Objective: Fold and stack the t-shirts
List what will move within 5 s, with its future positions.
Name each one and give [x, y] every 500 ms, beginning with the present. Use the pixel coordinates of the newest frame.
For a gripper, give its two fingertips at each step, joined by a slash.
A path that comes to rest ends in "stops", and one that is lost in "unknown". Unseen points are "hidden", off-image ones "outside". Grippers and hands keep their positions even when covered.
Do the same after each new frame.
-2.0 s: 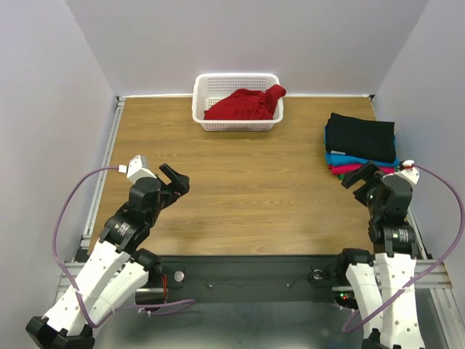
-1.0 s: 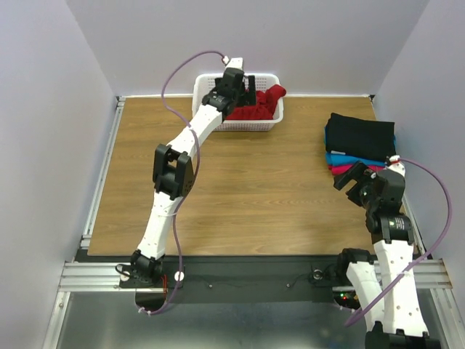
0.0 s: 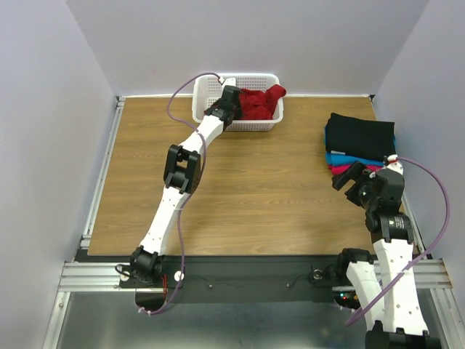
red t-shirt: [248, 105] [248, 98] [256, 82] [273, 161] [247, 208] stops
left gripper: [237, 109]/[239, 115] [237, 78]/[240, 83] [263, 50]/[265, 55] [234, 100]/[237, 110] [203, 165]/[215, 193] [212, 208]/[226, 235] [236, 235]/[238, 266] [235, 232]/[235, 263] [239, 236]/[237, 259] [245, 238]/[243, 255] [244, 242]/[242, 252]
right gripper: [334, 187]/[347, 197] [335, 187]/[349, 197] [336, 187]/[349, 198] [336, 188]/[348, 198] [321, 192]/[337, 201] [288, 208]/[305, 213] [293, 210]/[305, 215] [293, 211]/[305, 215] [294, 212]/[305, 216] [294, 211]/[303, 215] [294, 208]/[298, 212]

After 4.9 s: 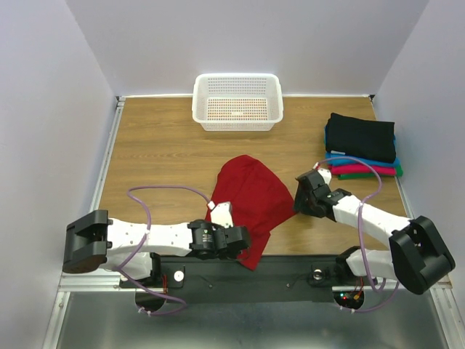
red t-shirt: [248, 208] [247, 207] [251, 196] [269, 185] [258, 174] [268, 167] [251, 189] [251, 182] [229, 135] [217, 163] [224, 200]
left gripper: [244, 243]/[243, 253] [241, 239]/[240, 246] [240, 227]/[240, 232] [221, 192]/[221, 197] [194, 156]/[194, 160] [195, 146]/[195, 150] [203, 149]/[203, 153] [193, 135]/[193, 139] [149, 123]/[150, 127] [127, 122]/[127, 126] [167, 103]/[178, 125]
right gripper: [295, 209]/[300, 212] [288, 206]/[291, 209] [289, 180]/[292, 185] [313, 136]/[315, 141] [332, 105]/[333, 109] [350, 108]/[352, 112] [305, 127]/[307, 133] [299, 123]/[301, 128] [322, 121]/[323, 125] [324, 132]/[326, 136] [298, 141]/[302, 147]

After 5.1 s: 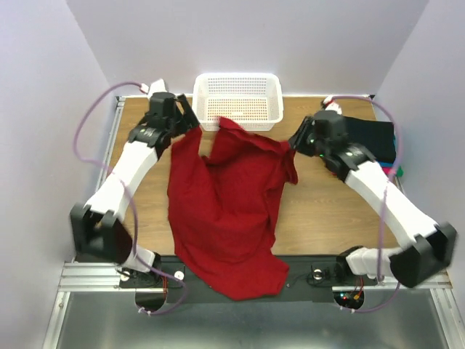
red t-shirt: [227, 207] [230, 204] [231, 204] [218, 190] [211, 183] [209, 181] [212, 179] [215, 173] [232, 167] stops
left gripper: [182, 96]/[197, 125] [170, 127]/[189, 153] [181, 150]/[194, 173] [172, 130]/[182, 151] [166, 122]/[179, 143] [161, 121]/[177, 145] [173, 169]/[186, 187] [175, 137]/[186, 156] [180, 126]/[192, 148] [183, 180]/[193, 198] [190, 196]/[197, 210]
right gripper: [290, 142]/[295, 149] [287, 153]/[300, 158] [277, 171]/[291, 172] [283, 186]/[298, 187] [285, 200]/[300, 202] [280, 209]/[296, 212] [258, 162]/[274, 164] [265, 161]/[280, 164] [285, 155]/[299, 160] [296, 173]/[311, 179] [297, 178]/[313, 184]

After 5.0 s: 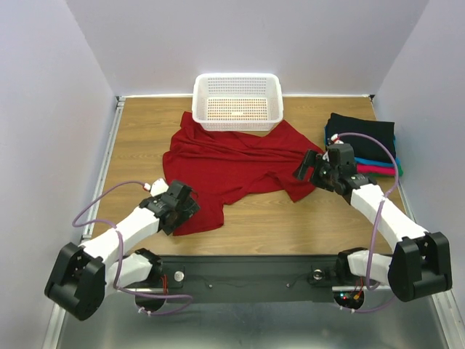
red t-shirt: [232, 167] [232, 167] [232, 167] [232, 167] [232, 167] [233, 170] [234, 175] [259, 191] [268, 204] [251, 215] [246, 210]
left gripper: [190, 195]/[198, 209] [188, 209]/[190, 216] [187, 213]/[187, 217] [187, 212]/[187, 216] [187, 209]/[187, 213] [178, 202]/[178, 206] [163, 193]/[163, 197] [101, 179]/[103, 183] [91, 155]/[92, 161] [156, 118]/[157, 124] [178, 116]/[178, 121]
right gripper: [297, 177]/[313, 183] [301, 187]/[316, 192] [296, 198]/[311, 203] [288, 198]/[301, 204] [294, 196]/[299, 200] [315, 192]/[318, 195] [341, 186]/[343, 190] [402, 166]/[405, 167] [412, 151]/[415, 151] [345, 142]/[347, 147] [316, 140]/[318, 145]

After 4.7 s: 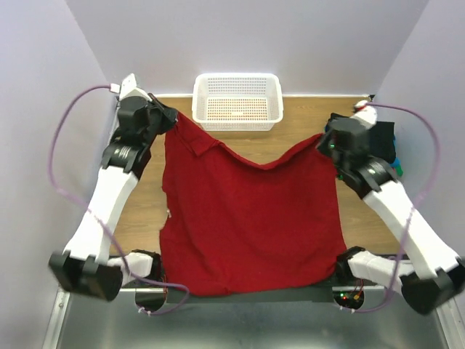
red t-shirt: [248, 217] [245, 205] [244, 205] [245, 211] [243, 215] [243, 215] [243, 215] [243, 215] [242, 207] [237, 187] [237, 185]
left gripper: [177, 112]/[176, 118] [179, 119]/[179, 123] [177, 137]/[176, 141] [172, 165]/[172, 170] [171, 191]/[170, 195] [169, 196]/[170, 201] [170, 175]/[178, 187] [171, 154]/[187, 172] [172, 135]/[190, 156] [172, 115]/[187, 137] [170, 118]/[185, 142]
right gripper: [318, 144]/[320, 149] [314, 138]/[316, 142] [315, 139]/[317, 143] [320, 151]/[323, 154] [324, 168]/[326, 172] [321, 176]/[324, 180] [304, 175]/[311, 179] [288, 174]/[299, 177] [285, 166]/[297, 169] [283, 149]/[296, 152] [291, 153]/[304, 155]

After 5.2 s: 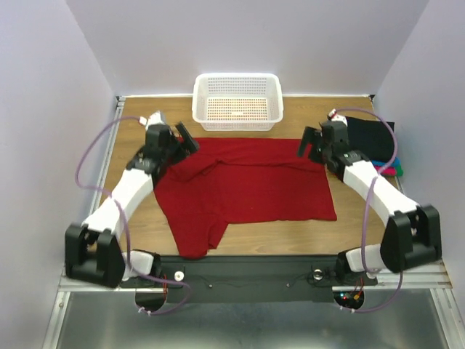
left gripper: [179, 124]/[195, 150] [173, 162]/[190, 184] [179, 191]/[198, 213] [210, 210]/[221, 234] [227, 220]/[226, 246] [222, 220]/[217, 245] [217, 220]/[211, 240] [215, 221]/[211, 231] [214, 218]/[213, 225] stops
right gripper: [300, 155]/[313, 159] [302, 180]/[315, 184] [304, 194]/[318, 199] [305, 197]/[319, 202] [306, 198]/[319, 204] [308, 200]/[321, 207] [310, 201]/[323, 209] [311, 200]/[323, 208] [313, 201]/[325, 209] [316, 203]/[326, 212] [320, 209]/[325, 214]

